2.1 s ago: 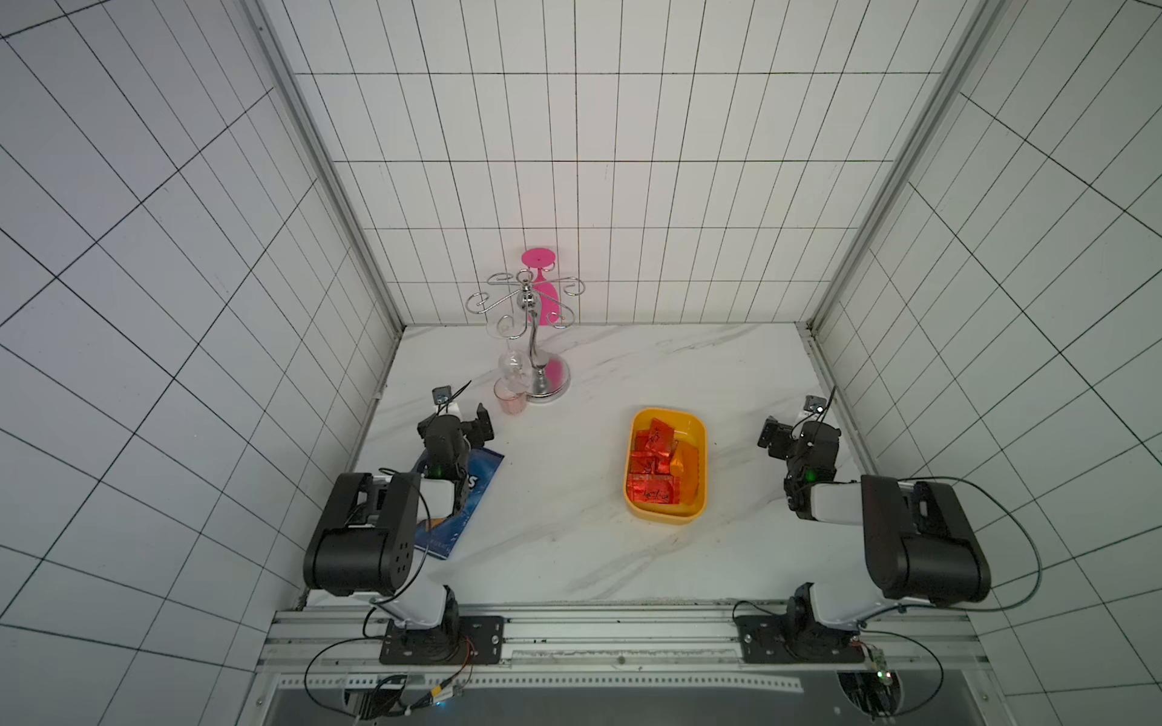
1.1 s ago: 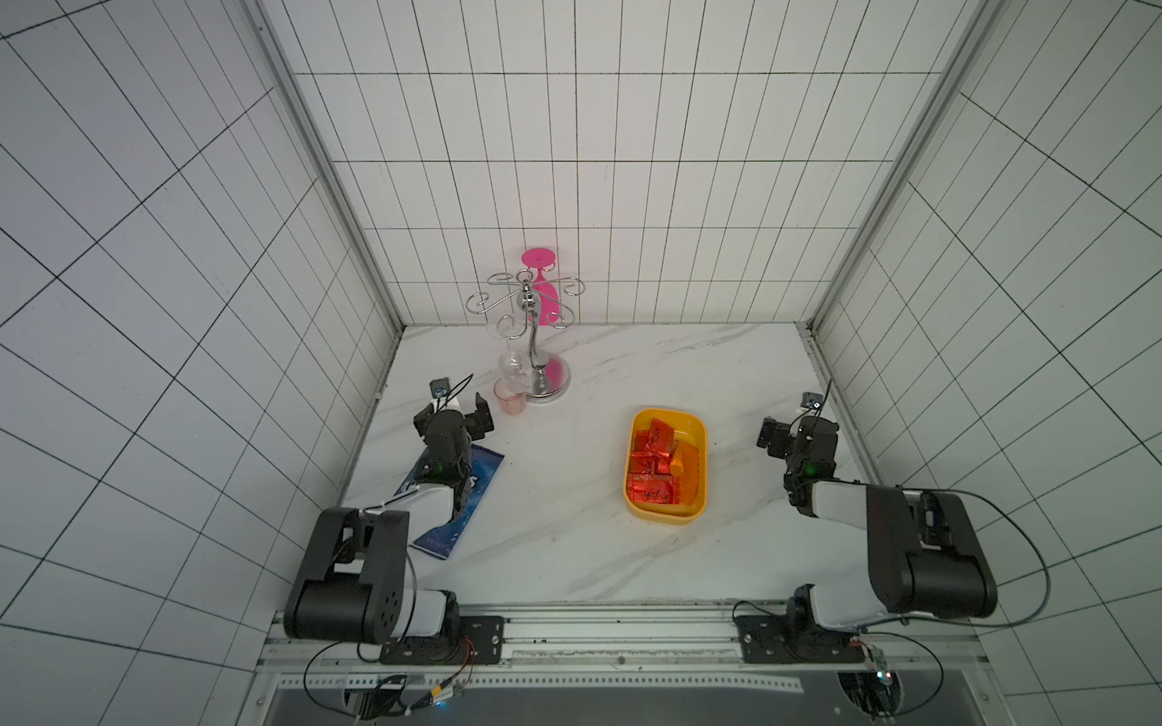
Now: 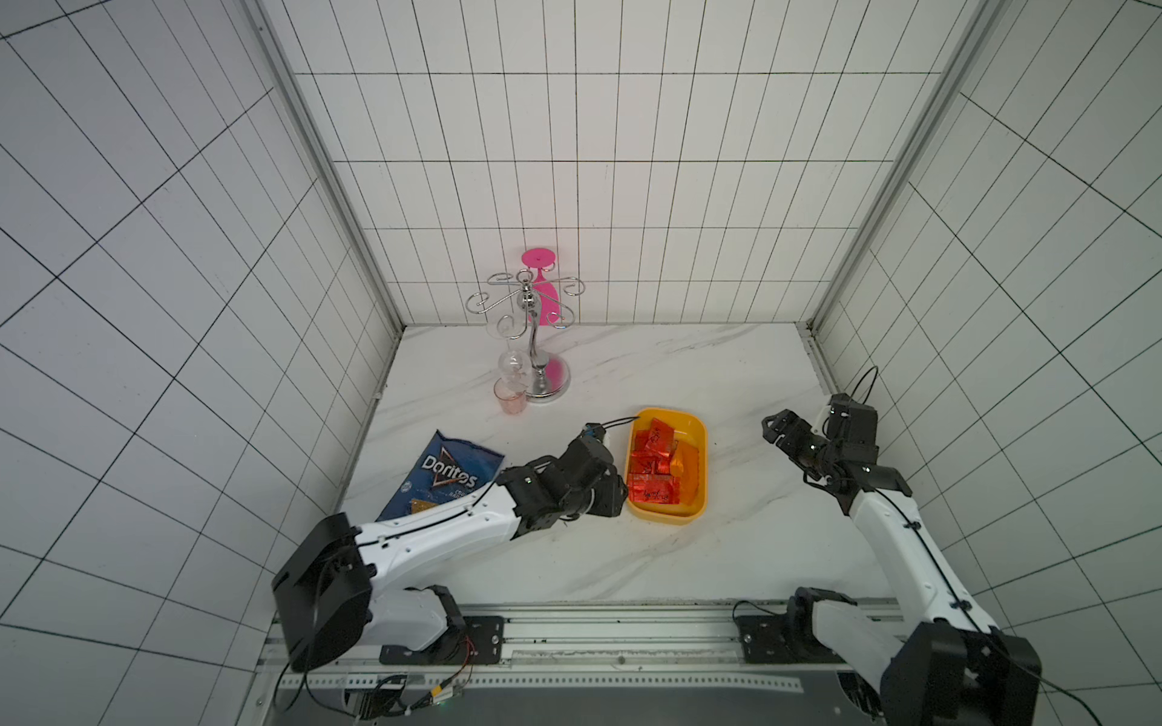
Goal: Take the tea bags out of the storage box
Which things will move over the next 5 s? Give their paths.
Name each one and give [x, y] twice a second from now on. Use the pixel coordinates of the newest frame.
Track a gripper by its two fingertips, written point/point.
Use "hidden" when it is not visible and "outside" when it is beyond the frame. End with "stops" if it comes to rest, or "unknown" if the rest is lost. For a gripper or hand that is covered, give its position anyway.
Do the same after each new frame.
yellow storage box: [666, 465] [666, 465] [668, 466] [588, 473] [564, 477] stops
red tea bag: [661, 439] [661, 439] [666, 441] [580, 446] [553, 450] [554, 449] [557, 451] [557, 452] [565, 431] [583, 379] [663, 381]
orange tea bag: [685, 468] [685, 468] [688, 470] [607, 473] [584, 477] stops
red tea bag: [657, 470] [657, 470] [659, 474] [581, 479] [559, 483] stops
red tea bag: [641, 479] [643, 479] [643, 486] [570, 498] [549, 504] stops
red tea bag: [655, 490] [655, 490] [657, 499] [586, 511] [564, 515] stops
red tea bag: [645, 454] [645, 454] [650, 457] [570, 464] [548, 470] stops
left gripper: [621, 503]/[626, 485] [630, 483]/[641, 476] [632, 476]/[637, 474] [554, 491]/[559, 489] [528, 500]/[533, 499] stops
right gripper: [764, 437]/[766, 419] [761, 437]/[763, 421] [759, 437]/[757, 421] [735, 439]/[728, 423] [651, 471]/[642, 457] [608, 486]/[601, 473] [581, 486]/[578, 469] [564, 471]/[563, 456] [572, 442]/[572, 437] [593, 385]/[593, 380] [665, 390]/[663, 385]

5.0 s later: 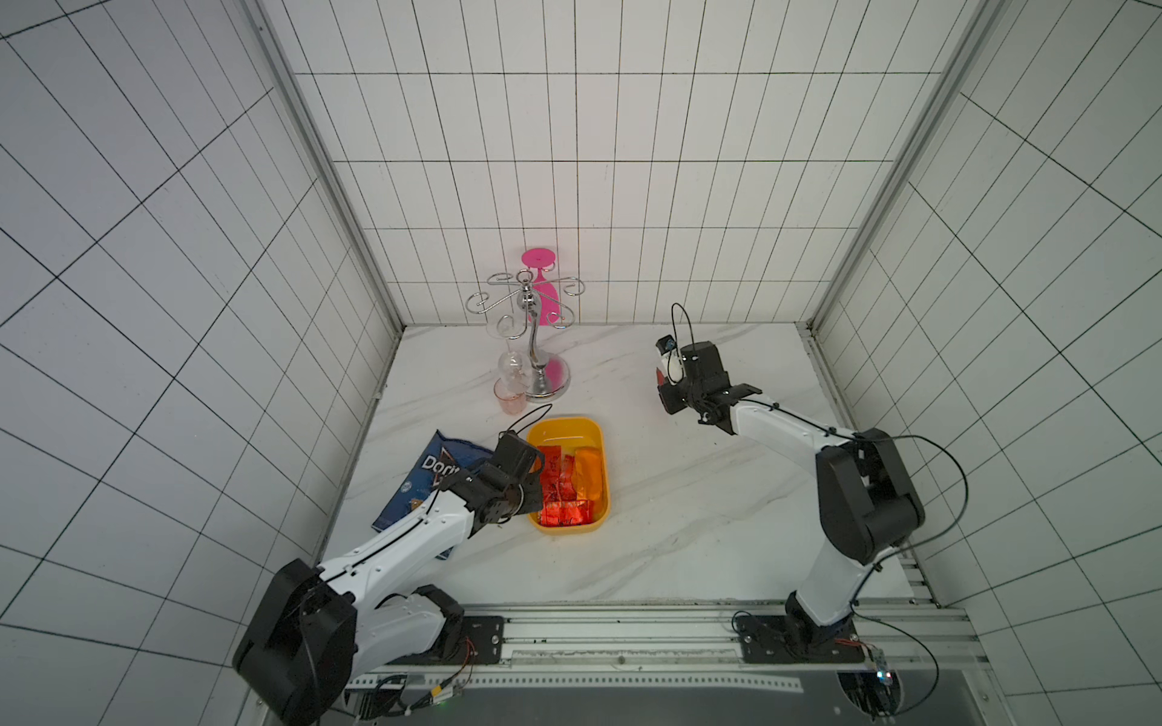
red tea bag: [663, 381] [631, 410] [632, 412] hidden hidden [632, 412] [632, 412] [632, 412] [632, 412] [632, 412] hidden
orange tea bag: [588, 477] [588, 477] [588, 477] [588, 477] [585, 480] [579, 474] [610, 449] [681, 436] [679, 419] stops
right gripper: [665, 390]/[663, 385] [622, 413]/[618, 405] [600, 426]/[593, 412] [579, 461]/[568, 451] [577, 462]/[566, 458] [578, 452]/[573, 449] [621, 427]/[615, 426] [703, 418]/[695, 418] [697, 401]/[681, 398] [611, 424]/[600, 412] [574, 474]/[563, 465]

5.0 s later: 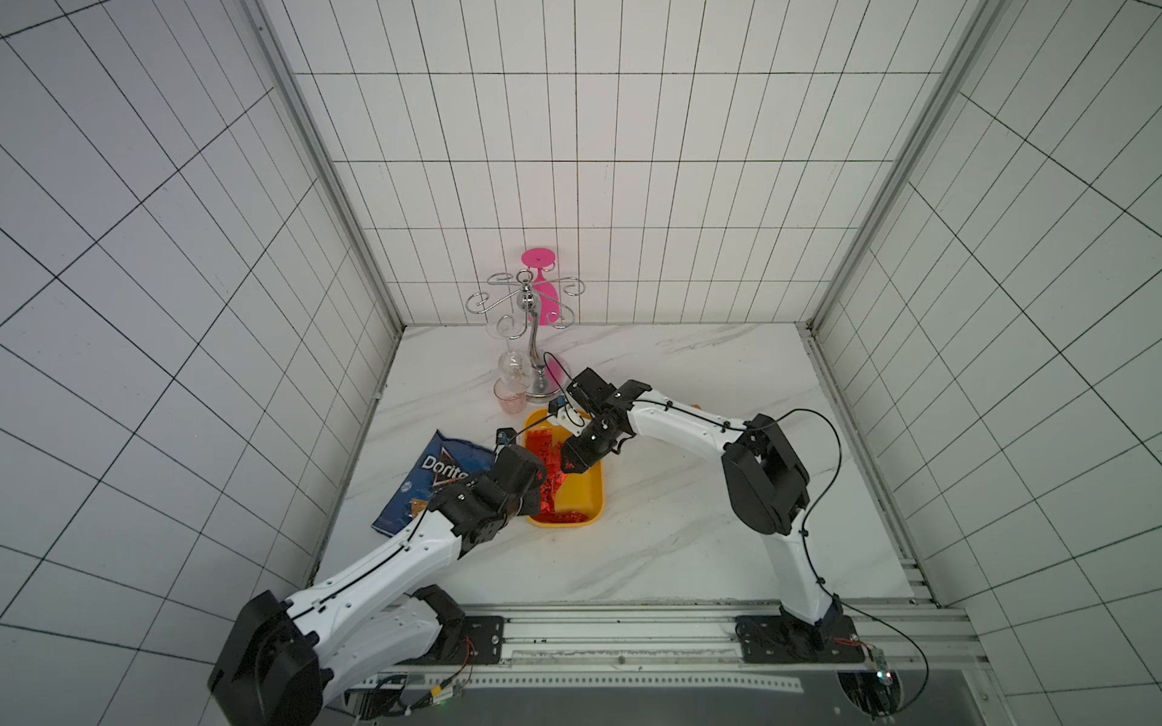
red tea bag: [565, 465] [561, 466] [561, 466] [568, 439] [668, 406] [749, 417] [733, 422] stops
right gripper: [574, 474]/[563, 465] [570, 459]/[559, 450] [570, 463]/[565, 459] [586, 432]/[583, 427] [689, 405]/[688, 399] [769, 422]/[769, 417] [761, 420]/[757, 409] [670, 443]/[663, 430] [569, 474]/[561, 463] [557, 477]/[551, 469] [559, 464]/[557, 460]

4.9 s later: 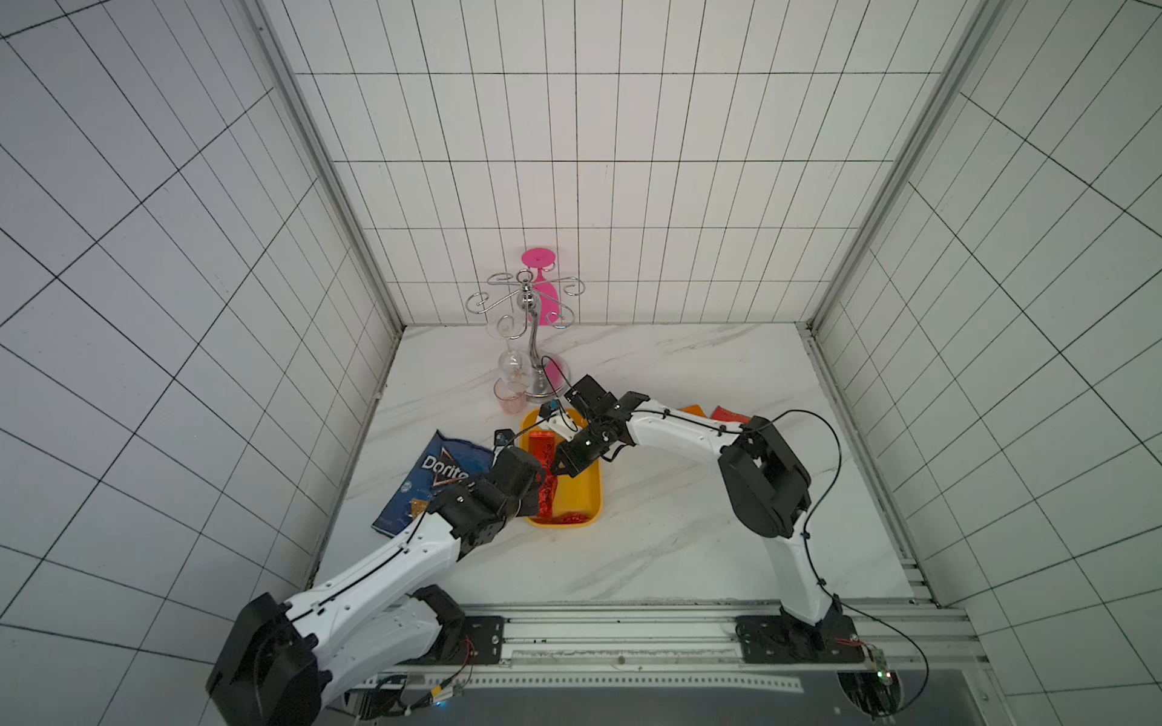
red tea bag: [546, 492] [577, 431] [631, 434] [624, 455] [626, 457] [626, 457] hidden [626, 457] [626, 457] hidden hidden
red tea bag: [561, 517] [561, 517] [561, 517] [561, 517] [561, 517] [561, 517] [561, 517] [561, 517] [561, 517] [563, 514] [601, 459]
right gripper: [556, 474]/[554, 470] [596, 418]/[595, 413] [653, 425]/[653, 420] [644, 447]/[642, 438] [622, 475]/[615, 460] [590, 510]/[581, 497] [586, 525]/[578, 515] [581, 519]/[572, 510] [575, 522]/[568, 515] [576, 512]/[573, 509] [612, 464]/[610, 459]

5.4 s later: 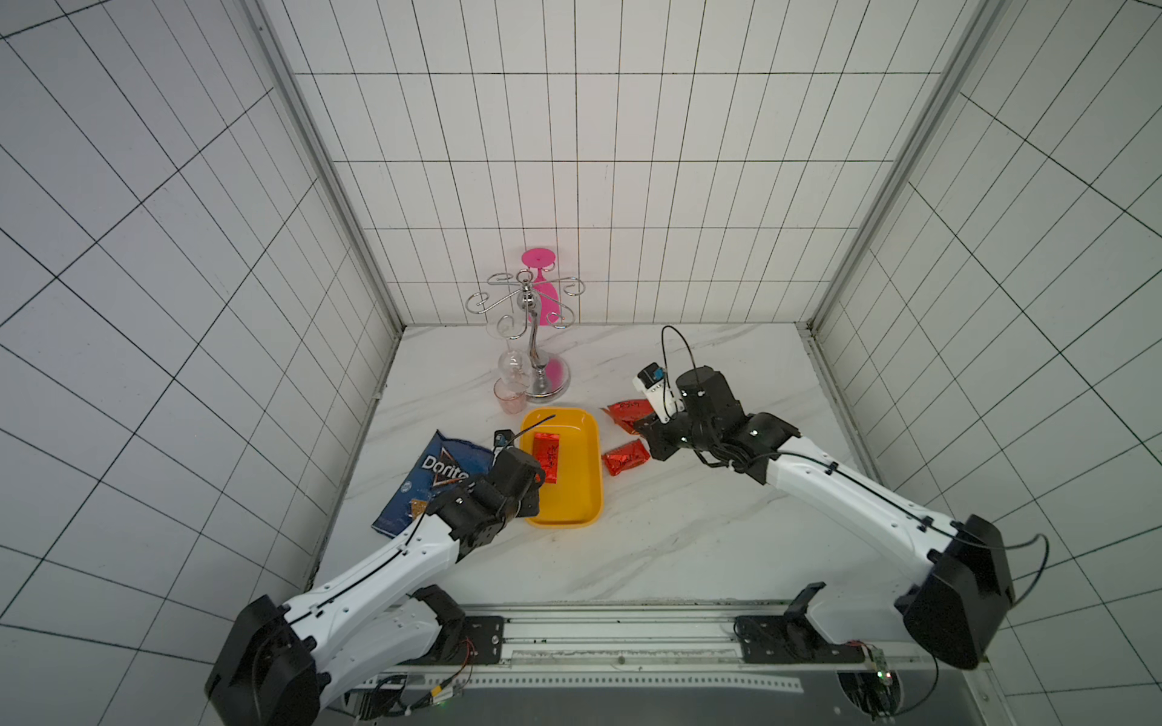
red tea bag: [628, 419] [672, 456] [690, 470] stops
red tea bag: [546, 457] [546, 457] [546, 457] [546, 457] [546, 458] [546, 460] [545, 463] [549, 455] [577, 441] [687, 439] [750, 446]
right gripper: [639, 428]/[637, 423] [673, 461]/[670, 455] [674, 468]/[668, 460] [619, 454]/[610, 440] [562, 454]/[553, 442] [559, 450]/[550, 438] [556, 450]/[551, 443] [561, 438]/[557, 433] [590, 425]/[587, 420] [702, 437]/[701, 431] [769, 452]/[769, 444]

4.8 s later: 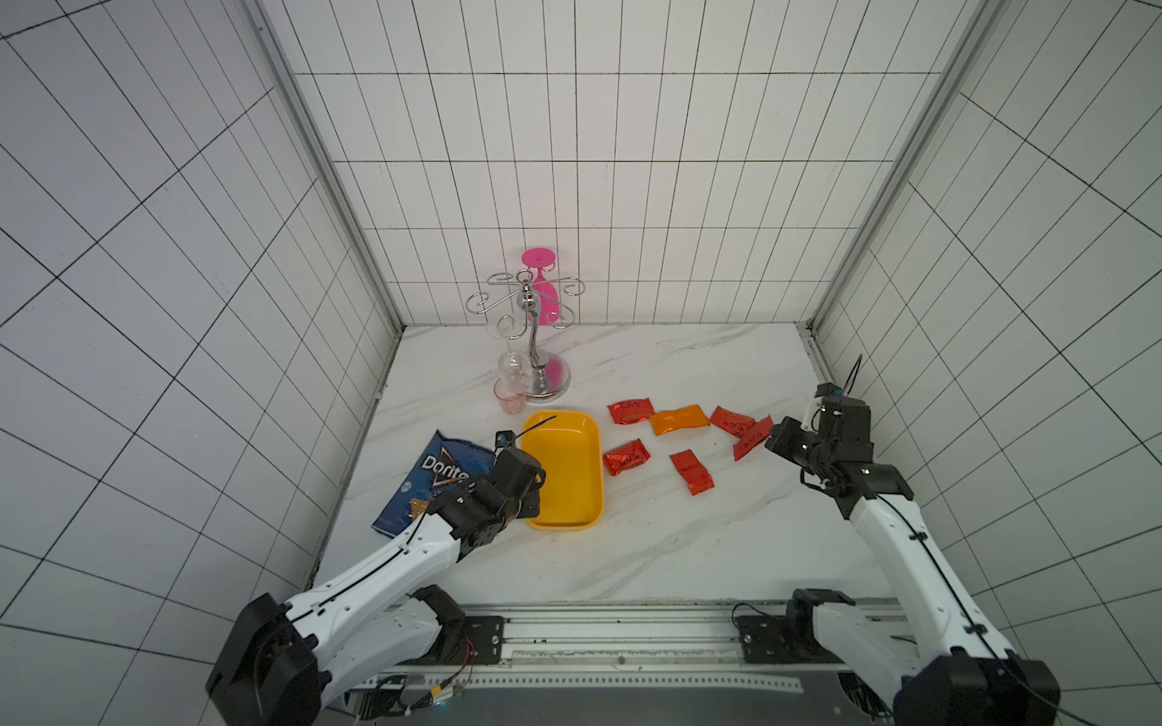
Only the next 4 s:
red tea bag: [753, 437] [746, 460] [741, 474] stops
left gripper: [525, 501]/[530, 499] [525, 501]/[530, 499] [512, 491]/[521, 487] [481, 466]/[499, 456] [450, 440]/[477, 424] [435, 428]/[468, 413] [435, 422]/[469, 411] [443, 412]/[474, 405] [448, 403]/[477, 399]
right gripper: [770, 445]/[770, 437] [769, 463]/[769, 454] [770, 470]/[772, 458] [775, 459]/[783, 442] [780, 449]/[794, 426] [777, 447]/[792, 422] [769, 449]/[782, 424] [764, 446]/[775, 421] [759, 443]/[770, 419]

